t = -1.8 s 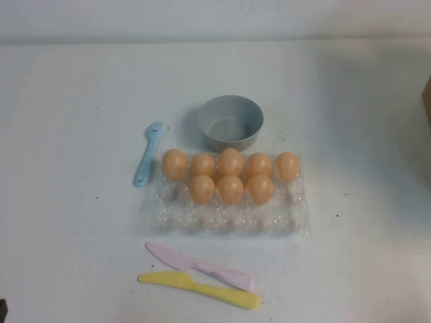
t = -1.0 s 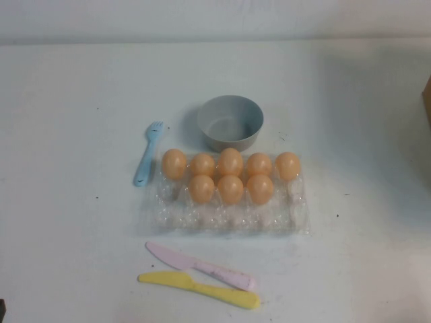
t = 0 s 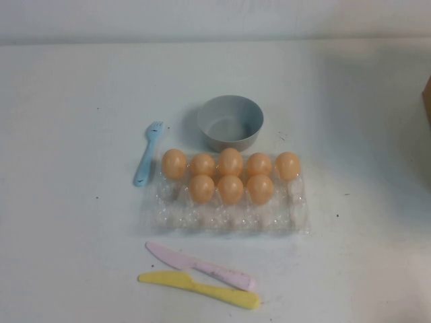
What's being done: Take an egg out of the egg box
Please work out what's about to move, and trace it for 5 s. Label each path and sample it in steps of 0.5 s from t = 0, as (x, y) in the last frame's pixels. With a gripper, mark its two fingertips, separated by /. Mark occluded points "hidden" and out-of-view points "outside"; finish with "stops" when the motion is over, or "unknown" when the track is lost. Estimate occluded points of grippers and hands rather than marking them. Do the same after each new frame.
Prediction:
robot's left gripper: outside outside outside (48, 178)/(48, 178) (88, 152)/(88, 152) (141, 136)/(145, 152) (162, 131)/(162, 160) (173, 144)/(172, 171) (173, 144)/(172, 170) (176, 149)/(176, 174) (175, 151)/(175, 164)

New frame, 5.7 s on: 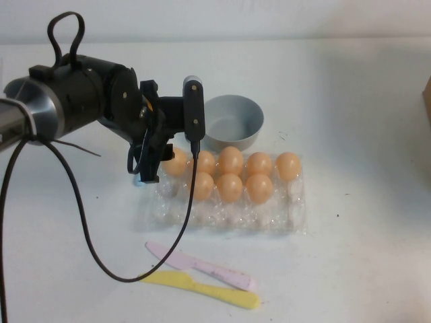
brown egg: (174, 162) (175, 162) (175, 162) (176, 163) (175, 161) (174, 160) (174, 160) (174, 158) (188, 138) (202, 117) (215, 97)
robot's left gripper: (168, 140)/(169, 155) (170, 137)/(168, 172) (174, 144)/(172, 173) (175, 151)/(173, 168) (169, 145)/(168, 151) (167, 135)/(168, 158) (171, 143)/(170, 171) (173, 148)/(173, 167) (169, 141)/(169, 160) (189, 62)/(196, 83) (207, 92)/(219, 105)

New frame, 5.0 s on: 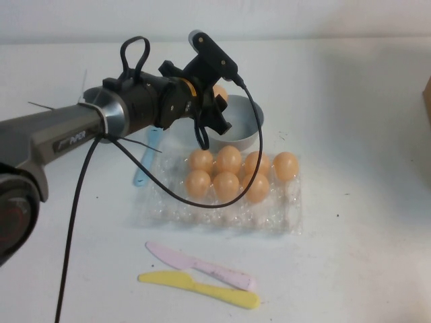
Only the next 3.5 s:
brown egg: (215, 97) (215, 115) (215, 125) stops
robot's left gripper: (207, 92)/(219, 105) (205, 98)/(219, 110) (199, 85)/(213, 100) (147, 77)/(147, 77) (40, 180)/(40, 180) outside (7, 300)/(7, 300) (2, 308)/(2, 308)

